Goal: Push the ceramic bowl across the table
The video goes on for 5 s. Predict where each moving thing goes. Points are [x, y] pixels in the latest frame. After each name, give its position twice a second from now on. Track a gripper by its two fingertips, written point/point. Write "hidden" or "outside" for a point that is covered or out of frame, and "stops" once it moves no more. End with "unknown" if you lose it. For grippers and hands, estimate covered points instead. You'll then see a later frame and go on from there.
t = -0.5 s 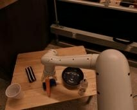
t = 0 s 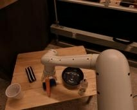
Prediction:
black ceramic bowl: [73, 77] [73, 77] [73, 77] [73, 77] [73, 77] [73, 77] [73, 77] [73, 77] [73, 77] [73, 77] [69, 76]
robot's right gripper: [54, 80]/[41, 81] [54, 80]/[41, 81] [54, 80]/[41, 81] [54, 80]/[41, 81] [54, 79]/[40, 82] [56, 77]/[42, 79] [64, 65]/[53, 65] [77, 60]/[76, 59] [84, 69]/[84, 69] [86, 76]/[85, 76] [83, 77]/[82, 77]

